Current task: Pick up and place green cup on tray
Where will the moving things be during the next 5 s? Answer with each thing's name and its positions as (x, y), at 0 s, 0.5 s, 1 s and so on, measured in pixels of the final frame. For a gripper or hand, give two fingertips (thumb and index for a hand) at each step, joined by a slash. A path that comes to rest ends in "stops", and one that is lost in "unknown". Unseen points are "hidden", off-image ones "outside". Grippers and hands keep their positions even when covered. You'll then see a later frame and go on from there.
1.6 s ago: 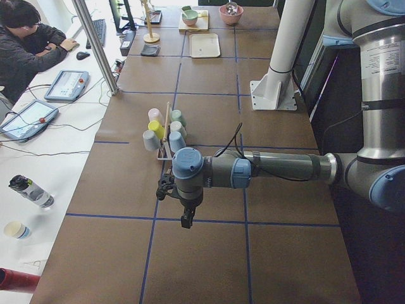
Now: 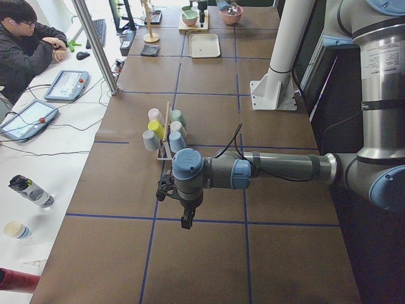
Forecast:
cream tray: (204, 46) (204, 46) (204, 46) (204, 46) (204, 46) (204, 46) (205, 46) (205, 46) (204, 47) (201, 50) (196, 56)
human hand on the left: (53, 53)/(58, 61) (53, 51)/(55, 57) (53, 49)/(52, 54) stops
robot's right gripper: (202, 27)/(201, 23) (202, 33)/(201, 28) (203, 35)/(202, 30) (204, 36)/(203, 31) (204, 36)/(203, 33) (203, 36)/(203, 34) (203, 37)/(203, 35) (203, 36)/(203, 36) (202, 36)/(202, 36) (198, 41)/(198, 40) (194, 48)/(195, 48)

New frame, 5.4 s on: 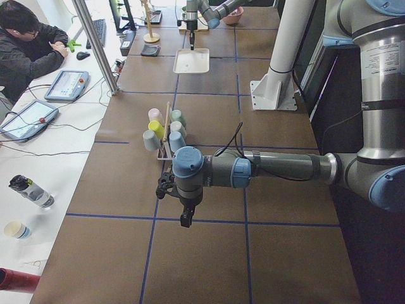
cream tray: (192, 61) (193, 73) (199, 82) (205, 91) stops
robot's left gripper: (189, 223)/(196, 201) (189, 223)/(196, 201) (190, 224)/(196, 202) (190, 224)/(197, 202) (190, 224)/(197, 202) (190, 225)/(197, 202) (190, 225)/(197, 202) (190, 224)/(196, 202) (186, 221)/(194, 199) (183, 218)/(191, 197) (162, 200)/(174, 181)
robot's right gripper: (192, 51)/(192, 51) (194, 58)/(194, 58) (201, 71)/(201, 71) (205, 75)/(205, 75) (206, 76)/(206, 76) (206, 76)/(206, 76) (207, 77)/(207, 76) (205, 75)/(205, 71) (195, 59)/(195, 53) (190, 37)/(189, 30) (197, 14)/(194, 8)

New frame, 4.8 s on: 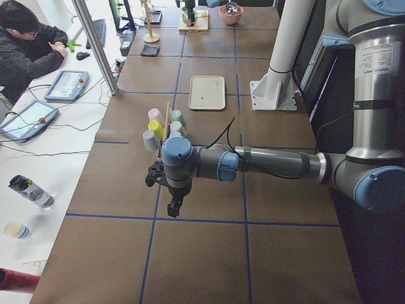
human hand on the left: (52, 46)/(52, 53) (53, 50)/(55, 56) (54, 53)/(57, 60) stops
human hand on the right: (61, 47)/(67, 53) (60, 44)/(66, 50) (59, 41)/(64, 47) stops
robot's left gripper: (171, 209)/(181, 189) (157, 180)/(169, 162) (161, 131)/(176, 120) (171, 110)/(186, 102) (168, 106)/(185, 104) (173, 104)/(190, 106) (174, 96)/(191, 99) (171, 98)/(188, 103) (174, 102)/(190, 107) (176, 106)/(192, 111) (176, 107)/(192, 112)
robot's right gripper: (194, 21)/(191, 15) (202, 8)/(198, 3) stops

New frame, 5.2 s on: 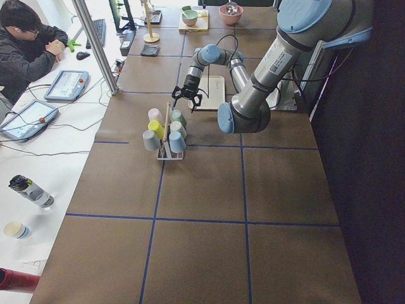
green cup: (178, 118) (178, 118) (178, 119) (177, 119) (176, 119) (176, 120) (175, 119) (174, 117) (175, 110) (175, 102) (176, 94)
robot's left gripper: (175, 108)/(191, 113) (174, 110)/(189, 115) (171, 114)/(187, 120) (170, 117)/(185, 123) (170, 119)/(185, 124) (170, 120)/(185, 125) (171, 121)/(183, 125) (170, 118)/(182, 122) (170, 112)/(182, 117) (171, 106)/(183, 111) (171, 91)/(183, 97)

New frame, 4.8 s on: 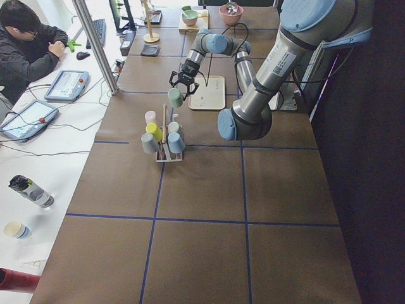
green cup: (175, 98) (177, 86) (179, 77) (181, 73) (183, 68) (183, 64) (185, 66) (188, 74) (191, 81) (196, 82) (199, 82)
human hand on the right: (59, 42)/(64, 47) (59, 42)/(64, 47) (59, 42)/(64, 47) (59, 42)/(64, 47) (59, 42)/(64, 47) (59, 42)/(64, 47) (59, 42)/(64, 47) (58, 41)/(63, 47) (56, 40)/(62, 45) (32, 26)/(38, 23) (17, 21)/(23, 15)
robot's left gripper: (171, 96)/(183, 102) (171, 82)/(183, 88) (173, 73)/(184, 75) (175, 71)/(184, 68) (176, 63)/(183, 57) (177, 59)/(184, 51) (185, 62)/(191, 54) (188, 75)/(192, 66) (189, 82)/(192, 73) (192, 83)/(196, 74) (196, 83)/(200, 75)

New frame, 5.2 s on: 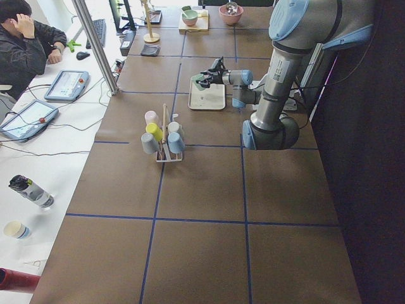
green cup: (199, 82) (202, 84) (204, 86) (205, 87) stops
human hand on the left: (48, 57)/(51, 63) (49, 57)/(52, 63) (50, 56)/(53, 63) (50, 56)/(53, 63) (50, 56)/(53, 63) (49, 56)/(53, 63) (49, 56)/(53, 63) (49, 56)/(53, 63) (49, 56)/(53, 63) (45, 49)/(47, 53) (37, 36)/(35, 34)
human hand on the right: (12, 20)/(18, 15) (25, 25)/(32, 26) (38, 30)/(46, 37) outside outside outside outside outside outside (29, 37)/(34, 32) outside
robot's left gripper: (196, 82)/(201, 74) (197, 84)/(202, 76) (201, 86)/(205, 78) (201, 91)/(207, 81) (202, 90)/(209, 80) (203, 81)/(210, 70) (200, 67)/(210, 58) (196, 65)/(206, 58) (191, 65)/(201, 59) (190, 72)/(201, 67) (186, 76)/(199, 73)

